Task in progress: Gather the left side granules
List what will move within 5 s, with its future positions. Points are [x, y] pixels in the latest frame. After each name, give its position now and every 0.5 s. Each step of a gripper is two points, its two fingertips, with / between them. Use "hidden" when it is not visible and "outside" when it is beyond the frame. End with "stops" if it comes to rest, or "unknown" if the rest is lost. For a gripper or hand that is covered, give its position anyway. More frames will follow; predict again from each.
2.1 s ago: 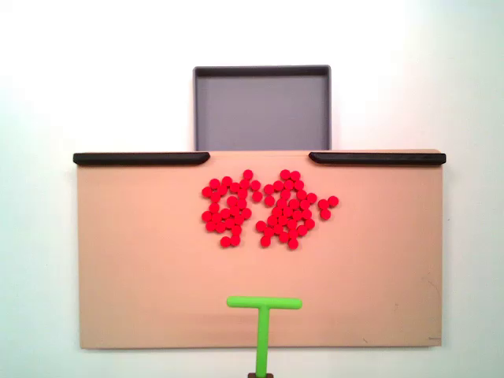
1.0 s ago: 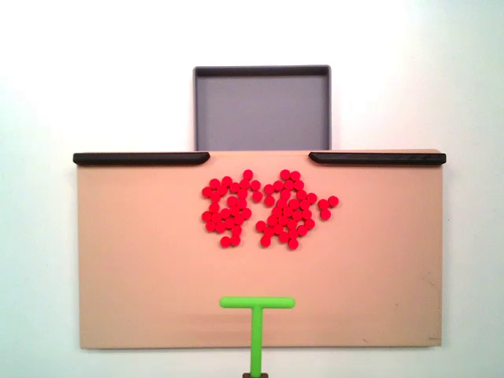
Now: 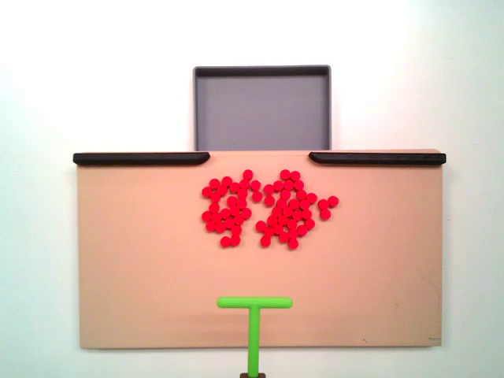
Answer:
green T-shaped pusher with brown handle: [254, 343] [254, 343] [254, 342] [240, 347] [212, 321] [195, 282] [178, 255] [153, 234] [145, 224] [147, 221] [149, 216]
black robot gripper: outside outside outside outside [148, 313]/[164, 344] [148, 278]/[156, 311] [133, 242]/[137, 275] [110, 220]/[112, 252] [103, 210]/[105, 241] [107, 209]/[109, 239] [109, 204]/[111, 234]

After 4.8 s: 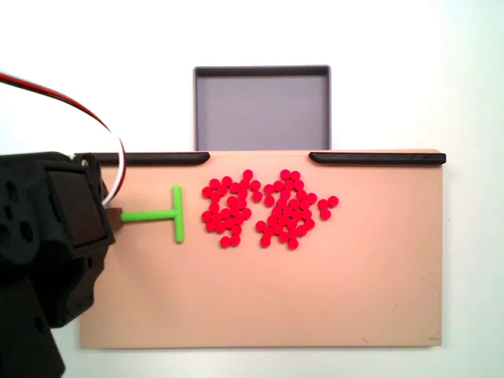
green T-shaped pusher with brown handle: [147, 216] [151, 216] [163, 214] [182, 208] [201, 203] [207, 202] [182, 202] [143, 218] [129, 255] [186, 288] [243, 320]
cluster of red granules: [231, 207] [231, 207] [231, 207] [235, 207] [245, 207] stops
black robot gripper: [107, 204]/[109, 234] [112, 205]/[114, 234] [125, 202]/[127, 230] [147, 195]/[149, 223] [169, 191]/[171, 218] [177, 191]/[179, 217] [147, 191]/[149, 219] [102, 210]/[106, 240] [61, 239]/[69, 271] outside outside

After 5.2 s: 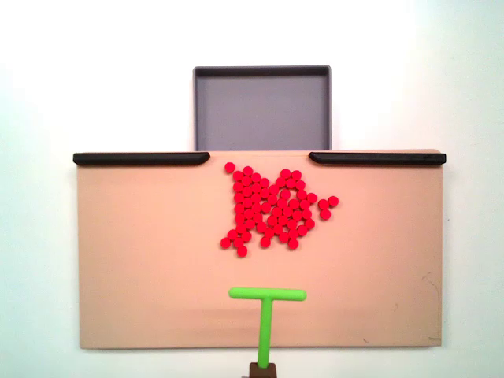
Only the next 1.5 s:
green T-shaped pusher with brown handle: [265, 333] [244, 330] [261, 315] [263, 315]
black robot gripper: outside [230, 376]/[265, 376] [247, 360]/[281, 361] [247, 359]/[281, 361]

